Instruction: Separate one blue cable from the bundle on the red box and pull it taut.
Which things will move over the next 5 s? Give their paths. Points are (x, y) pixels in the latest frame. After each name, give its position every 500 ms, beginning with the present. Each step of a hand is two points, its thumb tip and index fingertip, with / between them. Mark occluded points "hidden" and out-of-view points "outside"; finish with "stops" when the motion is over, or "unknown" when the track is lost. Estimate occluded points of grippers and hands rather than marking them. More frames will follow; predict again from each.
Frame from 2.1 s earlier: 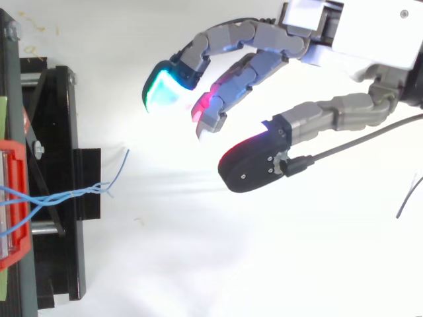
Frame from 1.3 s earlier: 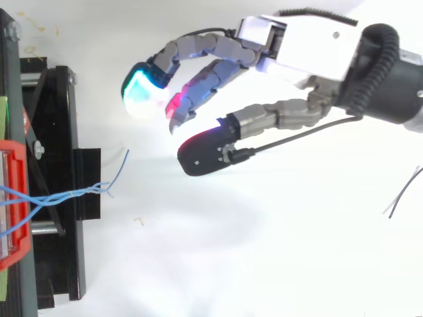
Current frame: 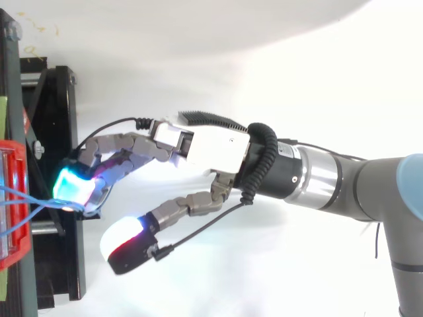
blue cable: (59, 203) (71, 197) (83, 190) (83, 192) (76, 201) (66, 201) (60, 195) (62, 198) (63, 201) (67, 207) (72, 206)
robot hand with glowing fingertips: (104, 251)/(68, 208) (104, 244)/(79, 210) (104, 236)/(91, 213) (98, 230)/(92, 212) (87, 225)/(87, 209) (100, 210)/(99, 192) (118, 185)/(105, 163) (94, 186)/(75, 161) (80, 221)/(63, 195) (77, 254)/(65, 228) (78, 253)/(68, 231)

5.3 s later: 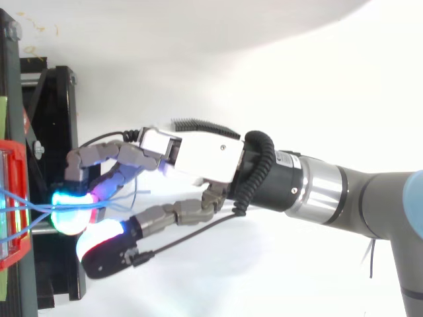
blue cable: (75, 206) (75, 201) (80, 202) (86, 203) (91, 204) (95, 205) (99, 205) (97, 205) (96, 207) stops
robot hand with glowing fingertips: (79, 252)/(69, 232) (75, 226)/(72, 209) (80, 227)/(79, 213) (87, 231)/(87, 219) (94, 241)/(94, 224) (84, 237)/(98, 224) (85, 230)/(97, 225) (89, 245)/(97, 226) (95, 245)/(95, 226) (101, 244)/(93, 226) (94, 239)/(96, 225)

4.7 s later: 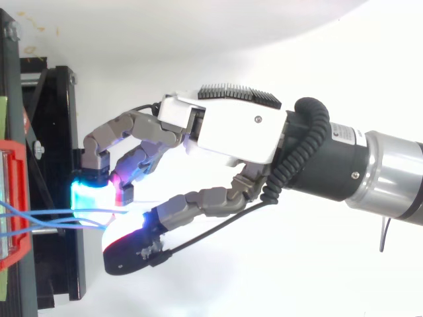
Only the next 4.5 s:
blue cable: (96, 210) (100, 208) (100, 206) (100, 204) (107, 205) (116, 205) (135, 197) (140, 195) stops
robot hand with glowing fingertips: (104, 243)/(93, 226) (88, 237)/(98, 225) (95, 247)/(98, 225) (82, 232)/(98, 223) (90, 220)/(107, 222) (102, 218)/(120, 222) (156, 209)/(172, 212) (170, 206)/(185, 209) stops

